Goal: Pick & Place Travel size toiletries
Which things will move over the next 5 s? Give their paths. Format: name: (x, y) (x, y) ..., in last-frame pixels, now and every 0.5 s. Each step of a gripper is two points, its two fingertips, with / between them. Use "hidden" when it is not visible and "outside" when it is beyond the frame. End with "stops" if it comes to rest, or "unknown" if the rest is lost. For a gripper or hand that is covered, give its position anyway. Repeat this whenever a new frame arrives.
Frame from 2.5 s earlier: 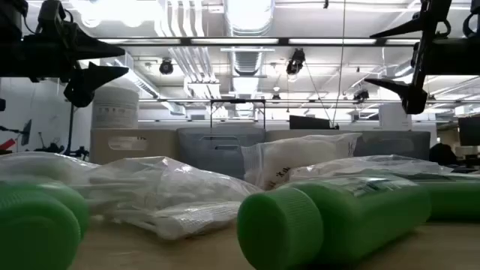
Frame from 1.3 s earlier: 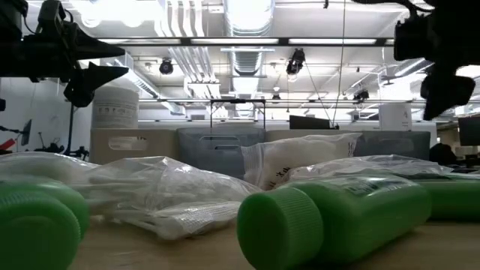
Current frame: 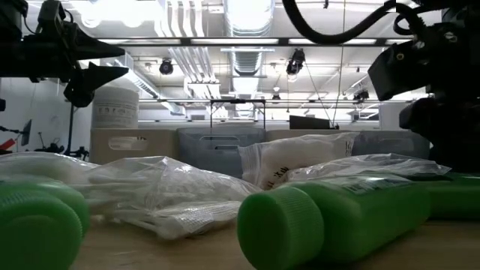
dark toiletry tube: (439, 177) (439, 177) (443, 133) (404, 75) (381, 95) (368, 138) hidden hidden hidden hidden hidden
clear bag of cotton swabs: (365, 173) (365, 173) (360, 163) (358, 173) stops
robot's right gripper: outside/(478, 208) outside outside (445, 75)/(456, 81) (374, 99)/(386, 105) (355, 135)/(369, 140) (326, 118)/(357, 129) (336, 58)/(371, 75) (375, 40)/(402, 65) (445, 72)/(466, 93) (404, 120)/(415, 130)

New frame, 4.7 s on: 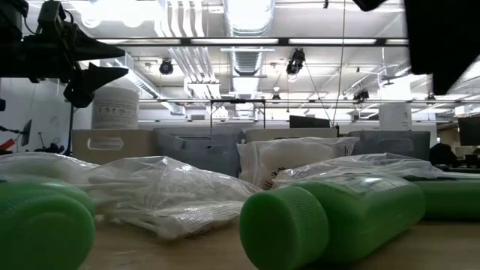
dark toiletry tube: (435, 178) (435, 178) (435, 178) (444, 178) (450, 178) (450, 178) (450, 178) (432, 143) (409, 100) (394, 86) hidden
bag of cotton balls: (296, 165) (296, 165) (296, 165) (295, 166) (294, 167) (294, 167) (294, 167) (286, 166) (276, 165) (270, 165) (270, 165)
clear bag of cotton swabs: (358, 173) (358, 173) (354, 174) (352, 176) (353, 176) (353, 176) (353, 176) (339, 177) (322, 177) (311, 178) (311, 178)
robot's right gripper: (414, 78)/(434, 96) (410, 130)/(419, 138) (408, 158)/(409, 157) (422, 146)/(414, 148) (467, 124)/(451, 136) (457, 164)/(425, 164) (433, 199)/(416, 194) (433, 198)/(432, 198) (425, 107)/(434, 117) (392, 85)/(408, 90) (374, 126)/(390, 131)

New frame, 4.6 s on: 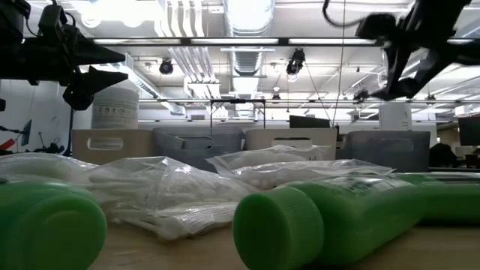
green bottle: (43, 225) (43, 225) (43, 225) (45, 225) (47, 225) (48, 225) (49, 225) (49, 225) (50, 225) (51, 224) (57, 221)
robot's left gripper: (127, 80)/(125, 64) (127, 80)/(125, 64) (127, 80)/(125, 64) (127, 80)/(125, 64) (126, 84)/(126, 60) (127, 60)/(124, 34) (154, 21)/outside (164, 79)/(151, 58) (163, 125)/(139, 120) (187, 168)/(167, 175) (157, 174)/(128, 182)
robot's right gripper: (390, 95)/(404, 99) (373, 129)/(390, 133) (355, 103)/(383, 115) (390, 77)/(418, 100) (383, 93)/(407, 116) (381, 78)/(400, 104) (405, 54)/(427, 87) (420, 33)/(451, 80) (478, 3)/outside outside outside

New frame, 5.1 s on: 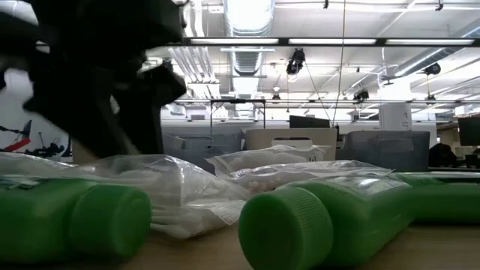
disposable razor: hidden hidden hidden hidden hidden (167, 97) (203, 77) (212, 117) hidden hidden hidden
robot's left gripper: (161, 162)/(132, 167) (148, 184)/(117, 194) (167, 175)/(151, 180) (156, 194)/(139, 201) (163, 191)/(160, 193) (213, 70)/(213, 68) (219, 84)/(221, 82) (219, 124)/(222, 122) (212, 130)/(224, 125) (221, 65)/(220, 49) (259, 84)/(255, 71)
robot's right gripper: outside outside outside outside (478, 12)/outside (472, 10)/outside (445, 15)/(476, 71) (437, 21)/(469, 67) (420, 36)/(445, 75) (402, 36)/(417, 73) outside/(436, 24)

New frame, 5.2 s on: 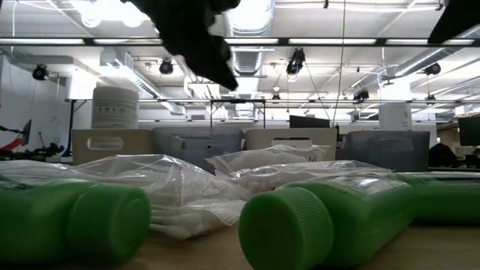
robot's left gripper: (232, 85)/(226, 75) (158, 81)/(146, 73) (149, 109)/(140, 107) (150, 122)/(142, 121) (154, 122)/(146, 122) (155, 120)/(148, 119) (167, 103)/(161, 100) (182, 73)/(179, 65) outside outside outside
robot's right gripper: outside/(435, 46) (385, 93)/(384, 104) (373, 128)/(367, 131) (382, 171)/(370, 169) (380, 198)/(371, 192) (385, 198)/(378, 194) (378, 189)/(378, 189) (332, 106)/(334, 108) outside/(261, 0) outside outside

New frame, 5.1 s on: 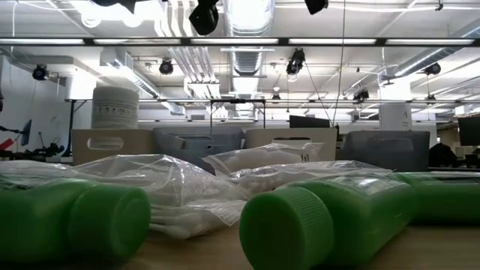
disposable razor: hidden hidden (235, 14) (208, 77) (201, 137) hidden hidden hidden hidden hidden hidden
robot's left gripper: outside outside (244, 0)/outside (208, 85)/(209, 82) (204, 138)/(207, 136) (200, 139)/(211, 130) (199, 62)/(204, 46) (187, 31)/(189, 13) (184, 38)/(185, 22) (189, 52)/(190, 43) (191, 59)/(193, 51)
robot's right gripper: outside outside outside (286, 0)/(311, 26) outside/(313, 27) (296, 6)/(324, 34) (364, 79)/(384, 93) (416, 135)/(420, 135) (428, 167)/(420, 160) (384, 173)/(385, 171) (392, 193)/(392, 187)

